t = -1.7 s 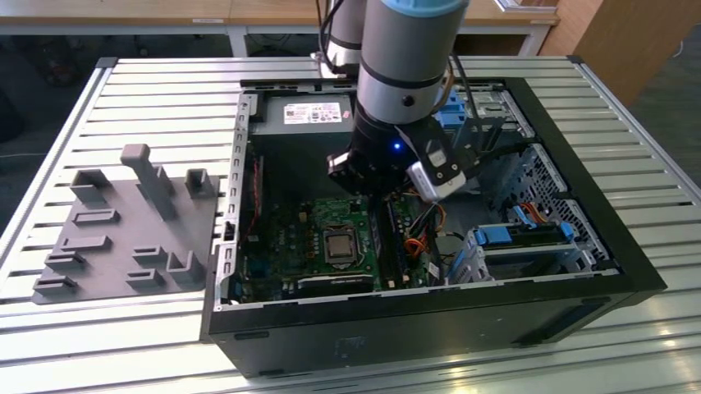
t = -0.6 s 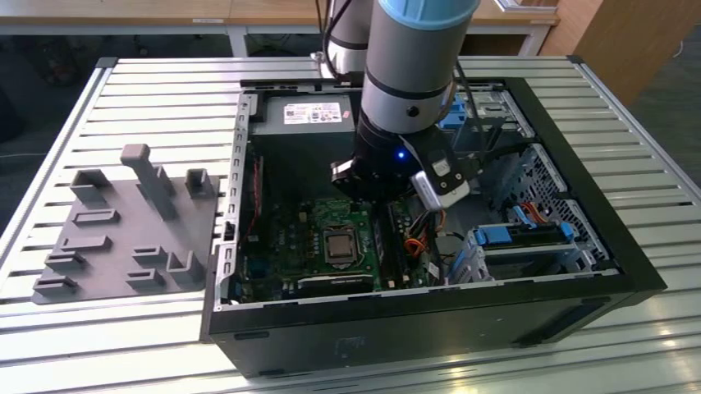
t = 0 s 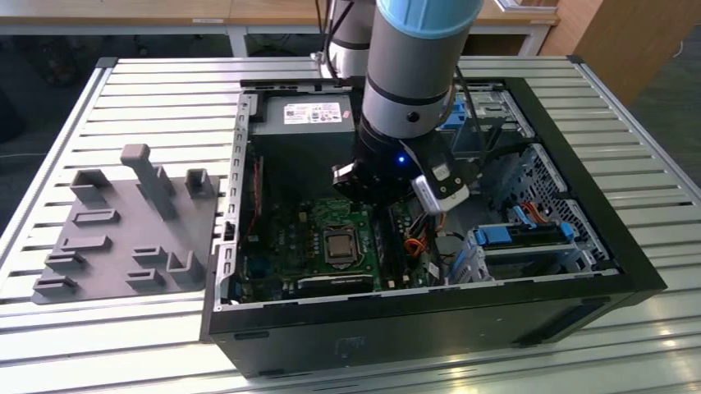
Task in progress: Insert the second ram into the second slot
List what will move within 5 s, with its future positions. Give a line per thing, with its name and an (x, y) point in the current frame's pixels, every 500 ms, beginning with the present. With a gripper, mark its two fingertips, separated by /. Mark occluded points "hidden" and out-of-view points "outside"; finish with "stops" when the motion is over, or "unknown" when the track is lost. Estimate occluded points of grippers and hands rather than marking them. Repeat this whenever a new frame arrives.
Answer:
gripper: (379, 216)/(377, 216) (379, 217)/(377, 217) (380, 219)/(378, 220) (382, 223)/(380, 223) (383, 224)/(381, 224) (383, 226)/(381, 226) stops

